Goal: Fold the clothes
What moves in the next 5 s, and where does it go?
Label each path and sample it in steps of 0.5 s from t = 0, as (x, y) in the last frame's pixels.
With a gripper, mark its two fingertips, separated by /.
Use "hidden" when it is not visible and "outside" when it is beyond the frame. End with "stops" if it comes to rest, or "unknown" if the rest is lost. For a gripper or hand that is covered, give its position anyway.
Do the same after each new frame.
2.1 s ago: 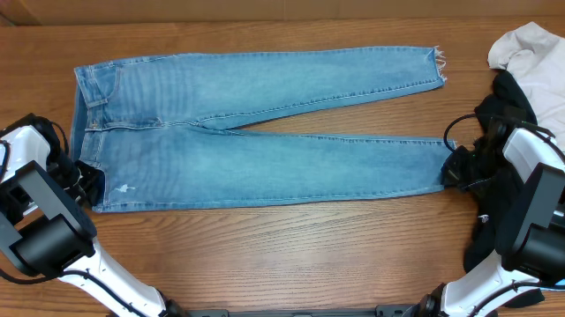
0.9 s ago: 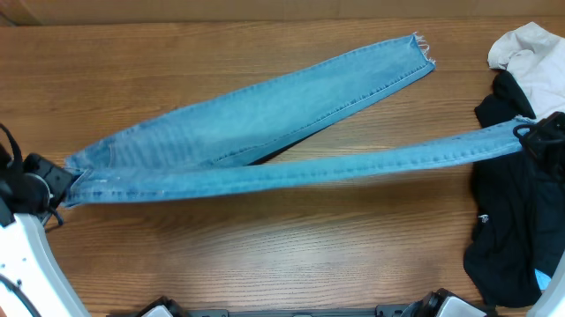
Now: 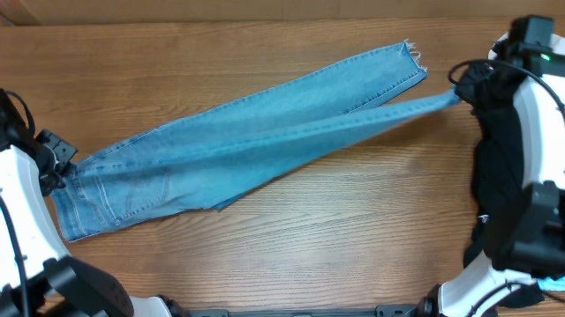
blue jeans: (244, 144) (237, 143) (237, 141) (237, 141) (237, 141) (237, 141) (237, 141) (235, 138) (234, 134) stops
robot's left gripper: (60, 173)/(60, 173) (71, 156)/(71, 156) (64, 162)/(64, 161) (64, 167)/(65, 166) stops
robot's right gripper: (462, 93)/(463, 94) (441, 71)/(443, 72) (445, 53)/(447, 54) (416, 60)/(422, 62) (399, 66)/(407, 69) (395, 68)/(404, 73) (396, 69)/(397, 69) (403, 41)/(403, 41) (405, 38)/(405, 39) (412, 22)/(412, 22) (413, 25)/(413, 25)

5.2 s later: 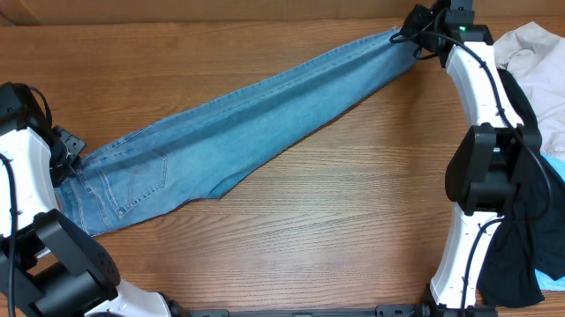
robot's left gripper: (67, 170)/(67, 170) (66, 166)/(66, 166) (48, 181)/(73, 150) (76, 170)/(78, 168) (101, 164)/(103, 162) (105, 206)/(106, 204) stops
robot's right gripper: (413, 25)/(413, 25) (413, 24)/(413, 24) (404, 18)/(426, 28) (403, 44)/(415, 48) (402, 53)/(413, 57) (401, 53)/(412, 57) (390, 59)/(402, 63) (378, 54)/(387, 56) (382, 46)/(382, 46) (380, 34)/(380, 34) (386, 32)/(386, 32)

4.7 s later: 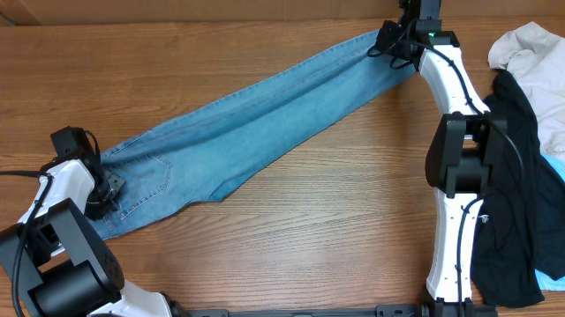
blue jeans: (236, 130) (236, 130) (236, 128) (236, 128) (236, 128) (236, 128) (236, 129) (236, 131) (236, 136) (239, 144) (247, 153)
robot's left gripper: (104, 208)/(106, 205) (104, 208)/(106, 205) (104, 208)/(107, 205) (104, 207)/(107, 205) (104, 207)/(107, 205) (104, 207)/(107, 205) (104, 208)/(107, 205) (104, 208)/(107, 204) (104, 208)/(107, 204) (102, 204)/(105, 201) (74, 171)/(76, 168)
robot's right gripper: (383, 39)/(383, 39) (389, 32)/(389, 32) (394, 18)/(394, 18) (394, 19)/(394, 19) (394, 17)/(394, 17) (393, 17)/(395, 17) (389, 20)/(420, 28) (404, 47)/(432, 55) (400, 57)/(409, 59) (421, 90)/(421, 90) (445, 109)/(466, 117)

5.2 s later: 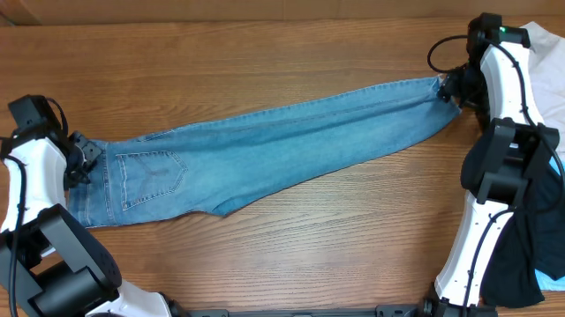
blue jeans: (250, 154) (250, 154) (250, 154) (250, 154) (250, 154) (250, 154) (250, 154) (254, 153) (259, 151) (267, 146) (270, 142)
robot's left gripper: (86, 170)/(88, 168) (116, 163)/(119, 162) (130, 178)/(132, 176) (128, 175)/(131, 172) stops
robot's right gripper: (448, 102)/(478, 114) (423, 92)/(447, 96) (394, 101)/(413, 102) (389, 80)/(409, 83) (418, 70)/(442, 75) (417, 91)/(431, 95) (424, 94)/(424, 94) (432, 77)/(433, 77) (441, 83)/(441, 83) (451, 63)/(451, 63) (451, 54)/(452, 54)

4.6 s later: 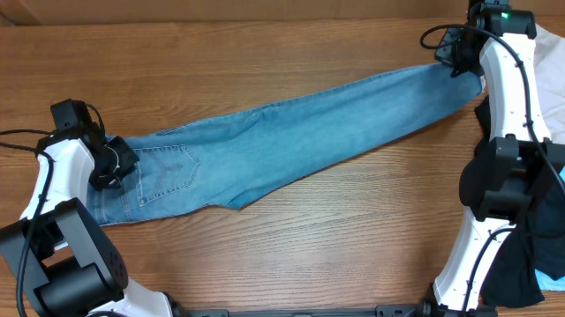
blue jeans: (268, 145) (270, 142) (269, 144) (269, 144) (268, 144) (265, 144) (261, 153) (258, 159) (257, 157) (255, 147) (252, 139)
robot's left gripper: (126, 173)/(131, 169) (126, 173)/(131, 169) (123, 174)/(127, 171) (122, 174)/(127, 171) (122, 174)/(127, 171) (122, 174)/(127, 171) (114, 164)/(118, 161) (105, 167)/(108, 164) (124, 183)/(126, 181) (109, 149)/(110, 149) (104, 149)/(105, 148)
robot's right gripper: (451, 60)/(451, 60) (447, 51)/(452, 53) (447, 67)/(471, 78) (465, 81)/(489, 93) (442, 85)/(462, 95) (443, 85)/(443, 85) (450, 116)/(451, 116) (456, 127)/(456, 127) (454, 123)/(455, 124) (443, 116)/(448, 118) (452, 109)/(464, 114)

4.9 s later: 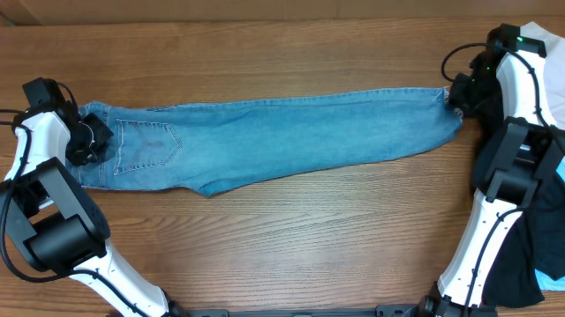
blue jeans: (252, 139) (252, 139) (252, 139) (252, 139) (252, 139) (252, 139) (269, 130) (268, 129) (262, 131) (258, 133) (258, 133)
robot's right gripper: (448, 109)/(461, 114) (458, 116)/(458, 116) (450, 119)/(457, 122) (458, 105)/(465, 108) (454, 117)/(462, 120) (456, 124)/(456, 124) (483, 72)/(484, 72) (477, 73)/(477, 73) (461, 96)/(461, 96) (460, 103)/(477, 109) (450, 101)/(466, 112)

